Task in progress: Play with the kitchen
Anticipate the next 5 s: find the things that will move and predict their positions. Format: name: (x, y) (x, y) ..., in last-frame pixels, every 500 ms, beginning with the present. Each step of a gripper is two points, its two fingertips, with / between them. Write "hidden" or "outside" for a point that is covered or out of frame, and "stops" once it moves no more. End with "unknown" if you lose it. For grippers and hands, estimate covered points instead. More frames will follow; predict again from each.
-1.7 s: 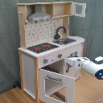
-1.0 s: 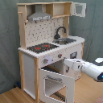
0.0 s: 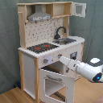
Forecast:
white robot gripper: (59, 57)/(63, 61) (57, 56)/(61, 62) (56, 55)/(60, 62) (56, 55)/(59, 62) (57, 54)/(59, 62) (57, 53)/(59, 62) (55, 54)/(56, 64) (53, 56)/(54, 66) (51, 56)/(53, 66) (49, 57)/(51, 65) (47, 58)/(49, 65)

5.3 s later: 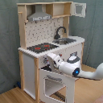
white robot gripper: (45, 58)/(47, 65) (45, 59)/(47, 64) (45, 60)/(46, 62) (44, 60)/(46, 62) (44, 61)/(46, 62) (44, 61)/(46, 62) (44, 61)/(47, 61) (44, 61)/(47, 61) (43, 61)/(48, 60) (43, 60)/(49, 59) (42, 60)/(51, 58)

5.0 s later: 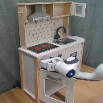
white robot gripper: (42, 60)/(51, 58) (45, 57)/(54, 55) (48, 54)/(58, 52) (52, 50)/(62, 49) (59, 46)/(68, 46) (61, 45)/(70, 45) (60, 48)/(68, 49) (59, 51)/(66, 54) (58, 53)/(64, 57) (56, 54)/(61, 60) (55, 56)/(59, 63)

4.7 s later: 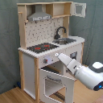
white oven door with window: (56, 90) (56, 90) (56, 90) (56, 90) (56, 90) (56, 90) (56, 90) (56, 90) (57, 89) (58, 88) (58, 86)
white robot gripper: (56, 54)/(60, 61) (54, 57)/(58, 64) (52, 60)/(56, 68) (51, 65)/(54, 75) (50, 72)/(53, 83) (49, 78)/(53, 89) (51, 82)/(53, 92) (53, 84)/(54, 94) (56, 82)/(58, 91) (60, 79)/(62, 89) (64, 76)/(65, 87)

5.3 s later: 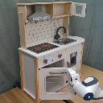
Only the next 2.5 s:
white oven door with window: (57, 84) (56, 82) (55, 81) (54, 80) (53, 79) (52, 78)
white robot gripper: (65, 72)/(66, 82) (67, 68)/(68, 78) (65, 66)/(65, 76) (62, 66)/(63, 76) (61, 64)/(61, 74) (61, 62)/(61, 72)

